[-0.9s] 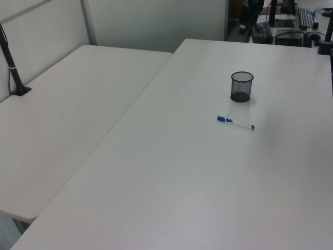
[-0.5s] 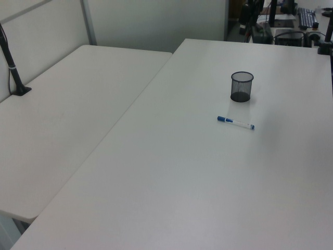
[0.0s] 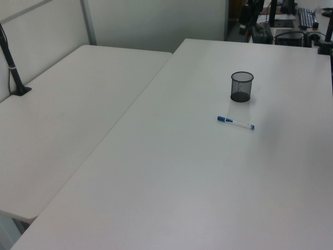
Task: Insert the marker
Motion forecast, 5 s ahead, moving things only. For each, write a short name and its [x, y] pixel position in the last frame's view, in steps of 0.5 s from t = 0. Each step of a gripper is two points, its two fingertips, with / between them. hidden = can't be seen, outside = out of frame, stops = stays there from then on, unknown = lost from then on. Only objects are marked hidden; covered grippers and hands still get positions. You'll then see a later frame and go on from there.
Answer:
blue and white marker: [236, 123] [236, 123] [236, 123] [236, 123] [236, 123] [236, 123] [233, 101] [239, 63] [238, 58] [236, 62] [235, 68]
gripper: [252, 26]/[242, 34] [252, 31]/[248, 40] [245, 54]/[241, 65] [231, 87]/[224, 99] [228, 107]/[220, 119] [223, 117]/[220, 120] [219, 96]/[217, 99] [228, 52]/[225, 54] [229, 43]/[226, 44] [228, 50]/[226, 51] [224, 59]/[222, 61]

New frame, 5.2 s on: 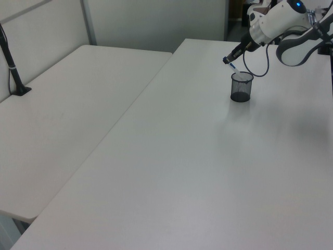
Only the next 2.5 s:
blue and white marker: [236, 70] [238, 82] stops
gripper: [226, 60]/[224, 62] [231, 57]/[226, 62] [235, 46]/[225, 54] [240, 34]/[225, 42] [260, 36]/[244, 43] [255, 34]/[246, 40]

